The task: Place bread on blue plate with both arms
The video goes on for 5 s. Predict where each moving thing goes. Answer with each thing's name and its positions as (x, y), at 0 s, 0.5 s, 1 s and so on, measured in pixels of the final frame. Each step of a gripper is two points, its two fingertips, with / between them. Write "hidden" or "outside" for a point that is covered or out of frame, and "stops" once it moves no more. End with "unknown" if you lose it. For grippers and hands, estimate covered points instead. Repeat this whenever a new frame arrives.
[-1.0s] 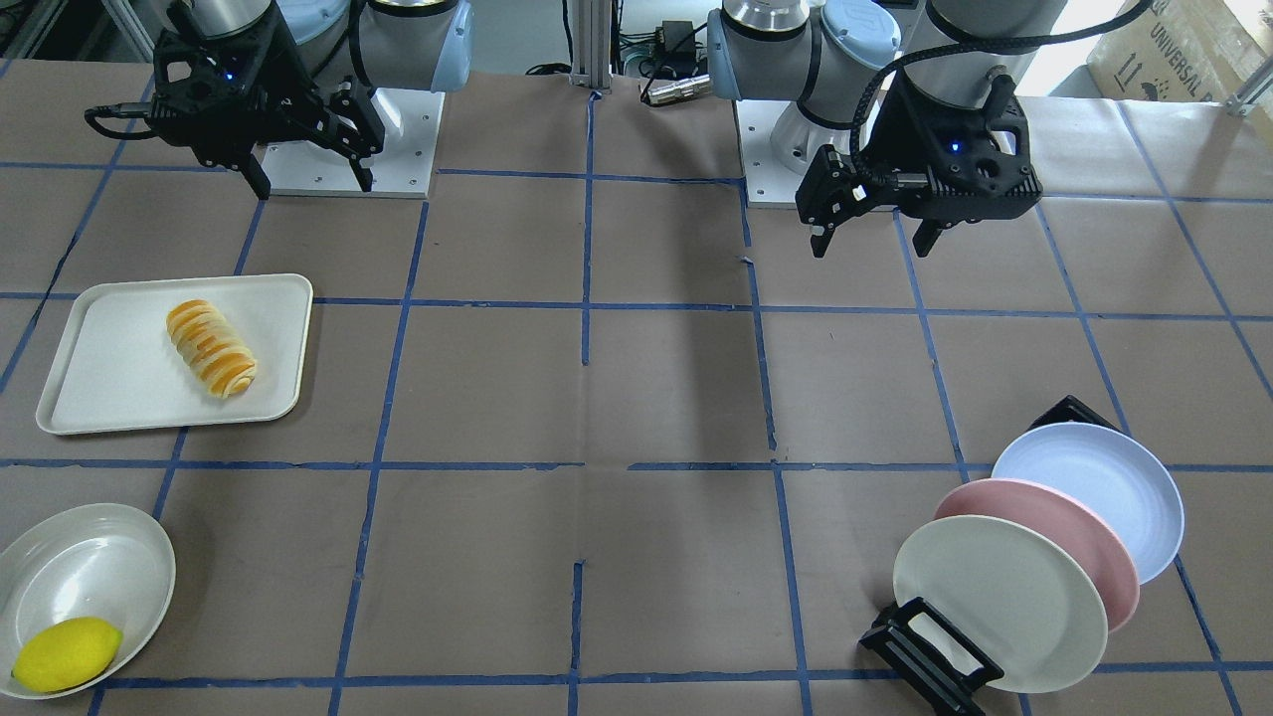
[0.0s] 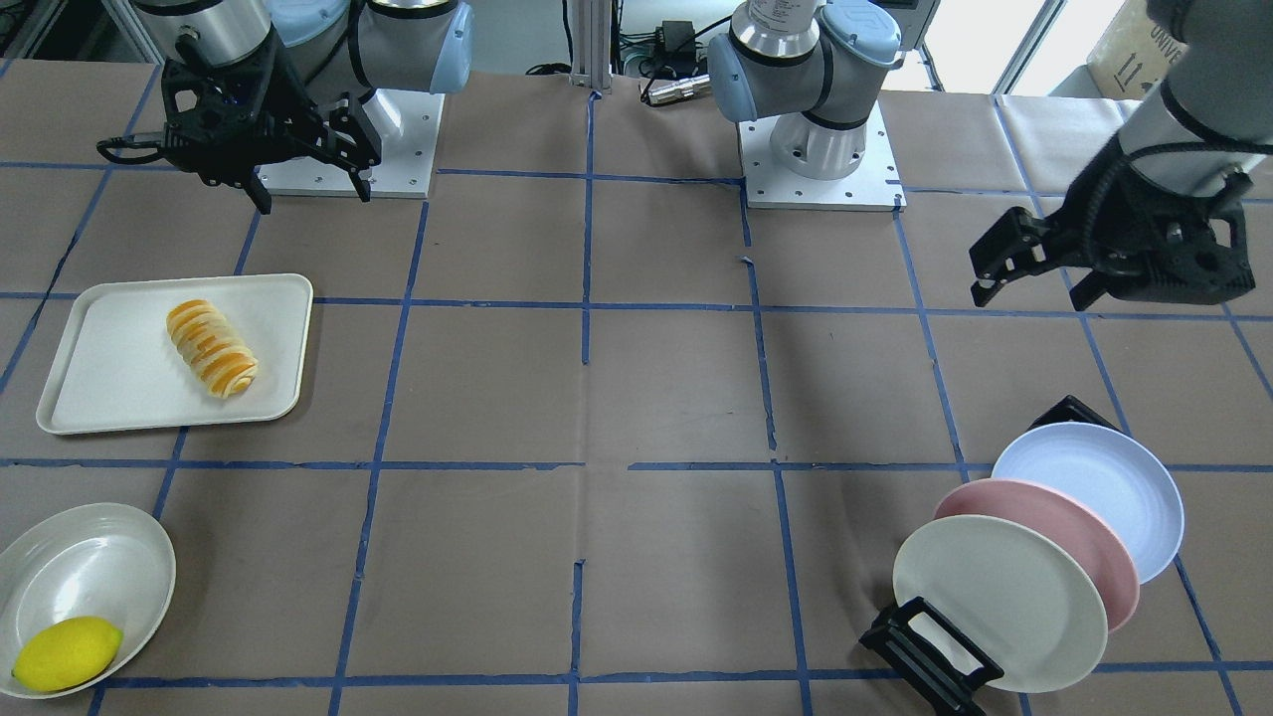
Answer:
striped bread roll: (211, 348) (211, 348) (211, 348) (211, 348) (213, 349) (212, 328) (208, 295) (224, 263) (281, 234) (336, 207) (337, 207)
blue plate: (1088, 503) (1088, 503) (1088, 503) (1088, 503) (1088, 503) (1093, 503) (1101, 503) (1103, 480) (1094, 413) (1081, 348) (884, 354)
robot's left gripper: (1070, 305)/(980, 301) (1190, 388)/(1107, 376) (1257, 482)/(1184, 465) (1224, 532)/(1163, 517) (1170, 517)/(1125, 505) (1148, 512)/(1127, 506) (1164, 516)/(1159, 514) (1183, 498)/(1177, 496) (1216, 438)/(1210, 436) (1157, 357)/(1151, 355) (967, 336)/(960, 334)
robot's right gripper: (361, 200)/(270, 212) (298, 260)/(217, 284) (241, 326)/(166, 359) (235, 344)/(167, 378) (249, 340)/(186, 371) (232, 351)/(205, 363) (193, 326)/(177, 331) (249, 255)/(235, 258) (323, 220)/(309, 222) (343, 211)/(327, 212) (344, 210)/(327, 212)

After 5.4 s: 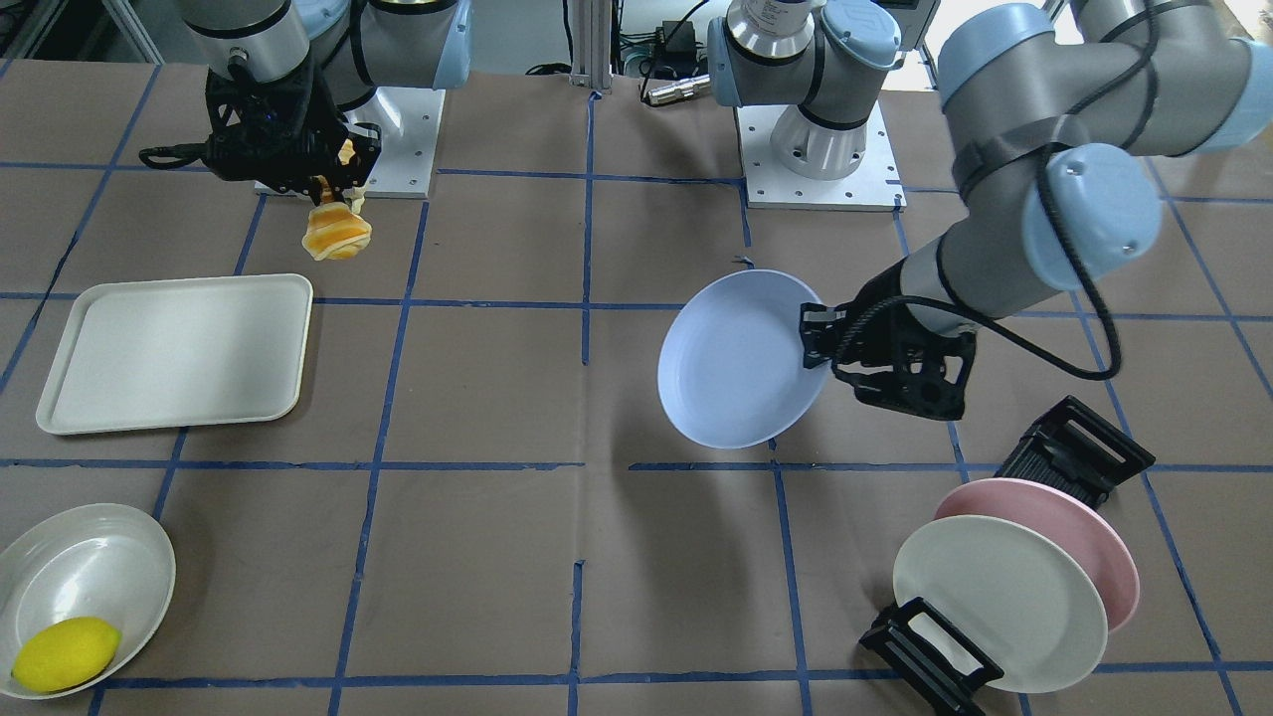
striped bread roll: (338, 207) (346, 230) (353, 254) (370, 286) (471, 392) (540, 459) (554, 458) stops
blue plate: (744, 358) (681, 382) (619, 406) (563, 429) (562, 440) stops
robot's left gripper: (813, 362)/(806, 360) (686, 415)/(679, 413) (627, 430)/(620, 428) (628, 432)/(619, 429) (692, 441)/(630, 427) (796, 398)/(719, 391) (849, 332)/(763, 328) (896, 293)/(802, 289) (908, 268)/(813, 265) (931, 266)/(836, 265) (937, 263)/(843, 263)
robot's right gripper: (347, 211)/(329, 213) (349, 212)/(331, 214) (357, 216)/(339, 217) (375, 283)/(354, 285) (458, 400)/(437, 402) (562, 466)/(541, 470) (589, 455)/(533, 465) (576, 437)/(497, 451) (451, 366)/(362, 377) (383, 267)/(288, 270) (369, 222)/(270, 224)

